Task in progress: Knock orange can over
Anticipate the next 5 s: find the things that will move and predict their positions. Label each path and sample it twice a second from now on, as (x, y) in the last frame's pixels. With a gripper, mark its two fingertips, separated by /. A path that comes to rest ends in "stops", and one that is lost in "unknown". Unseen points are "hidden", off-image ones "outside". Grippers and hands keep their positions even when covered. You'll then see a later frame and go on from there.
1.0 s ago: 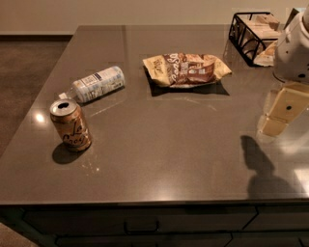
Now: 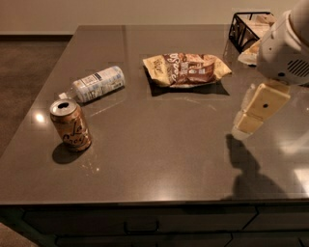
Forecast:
robot gripper: (238, 136)/(240, 58) (218, 137)/(226, 60) (207, 140)/(216, 65) (183, 139)/(194, 63) (144, 140)/(157, 65) (111, 143)/(125, 73) (81, 149)/(99, 82) (57, 153)/(76, 86) (43, 154)/(65, 90) (43, 152)/(63, 96) (44, 140)/(58, 111)

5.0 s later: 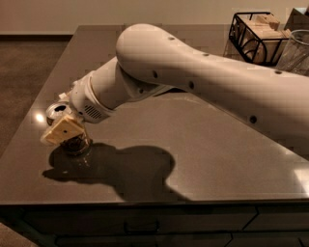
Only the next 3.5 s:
orange soda can: (69, 128) (79, 118) (99, 115) (124, 116) (140, 116) (143, 119) (138, 124) (133, 128)
robot gripper: (44, 140)/(58, 111) (55, 126)/(68, 100) (77, 122)/(88, 97) (105, 123)/(112, 98) (124, 124)/(129, 97) (129, 130)/(133, 103) (128, 142)/(133, 103) (128, 151)/(134, 100)

